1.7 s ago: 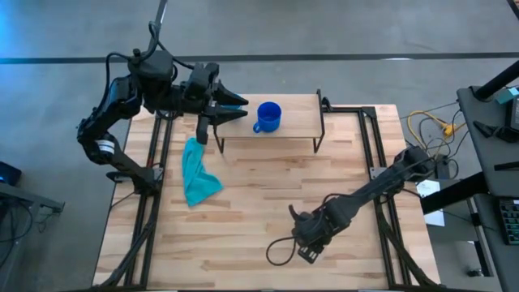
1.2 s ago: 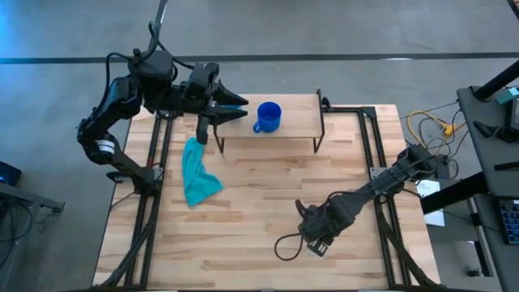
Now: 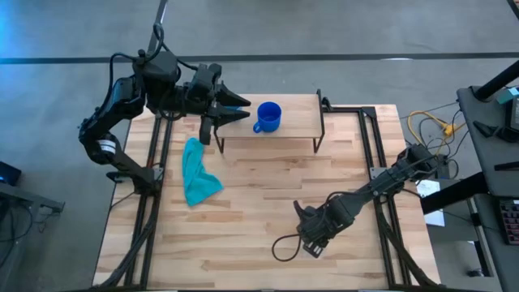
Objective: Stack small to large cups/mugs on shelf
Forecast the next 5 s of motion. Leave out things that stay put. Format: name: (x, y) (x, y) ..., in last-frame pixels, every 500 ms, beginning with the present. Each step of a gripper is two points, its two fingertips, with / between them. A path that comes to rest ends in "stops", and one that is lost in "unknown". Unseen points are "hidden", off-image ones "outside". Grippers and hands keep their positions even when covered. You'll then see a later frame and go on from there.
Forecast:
robot's right gripper: (318, 241)/(321, 237) (317, 240)/(320, 236) (317, 240)/(319, 237) (320, 244)/(323, 240) (323, 244)/(327, 240) (322, 244)/(326, 240) (321, 245)/(324, 242) (321, 244)/(324, 242) (322, 242)/(323, 242) (320, 199)/(320, 199) (319, 158)/(319, 158)

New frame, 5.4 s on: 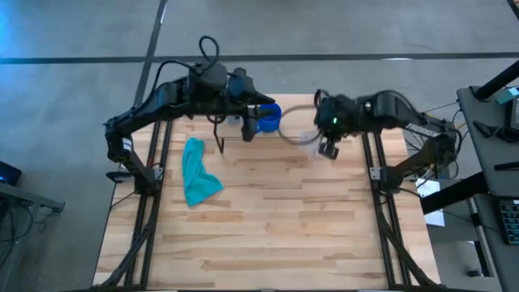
clear plastic cup: (311, 141) (317, 119) (305, 111) (304, 114) (302, 118) stops
robot's left gripper: (273, 101)/(275, 109) (277, 87)/(279, 94) (261, 72)/(263, 80) (251, 70)/(254, 77) (250, 74)/(253, 81) (251, 78)/(253, 85) stops
robot's right gripper: (319, 130)/(319, 130) (324, 107)/(324, 107) (311, 100)/(311, 100) (310, 100)/(310, 100) (311, 107)/(311, 107) (312, 109)/(312, 109) (312, 110)/(312, 110) (314, 109)/(314, 108) (312, 109)/(313, 107) (306, 106)/(308, 104) (304, 109)/(305, 106)

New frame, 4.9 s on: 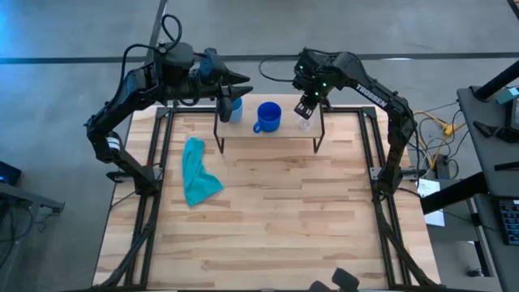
robot's right gripper: (303, 106)/(305, 104) (301, 112)/(303, 110) (301, 112)/(302, 109) (296, 109)/(298, 107) (296, 109)/(297, 107) (276, 111)/(276, 109) (270, 113)/(271, 110) (273, 114)/(274, 112) (275, 111)/(276, 108) (274, 109)/(276, 106) (273, 104)/(274, 101)

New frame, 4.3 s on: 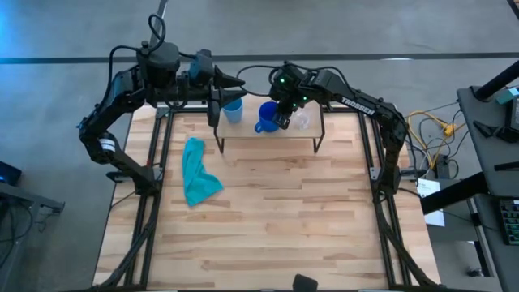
robot's left gripper: (245, 84)/(247, 91) (245, 84)/(247, 91) (245, 84)/(247, 91) (244, 84)/(247, 91) (244, 84)/(246, 91) (244, 84)/(246, 92) (244, 83)/(246, 91) (242, 82)/(244, 90) (203, 91)/(208, 96) (171, 83)/(176, 87) (165, 94)/(169, 97)
robot's right gripper: (275, 111)/(276, 108) (274, 105)/(275, 102) (271, 103)/(272, 100) (266, 97)/(268, 95) (274, 109)/(275, 106) (267, 111)/(268, 109) (267, 103)/(268, 100) (294, 97)/(295, 95) (331, 98)/(332, 96) (340, 119)/(340, 117) (339, 143)/(338, 141)

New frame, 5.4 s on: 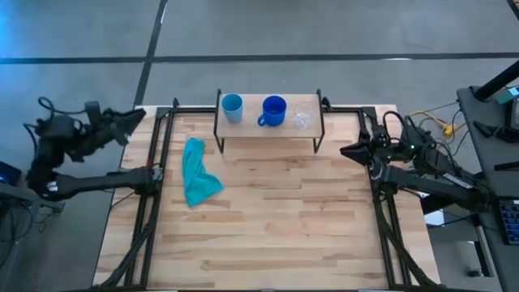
robot's left gripper: (153, 108)/(156, 110) (166, 127)/(168, 129) (194, 141)/(196, 144) (205, 154)/(206, 158) stops
robot's right gripper: (340, 151)/(339, 149) (337, 156)/(337, 154) (329, 163)/(329, 162) stops

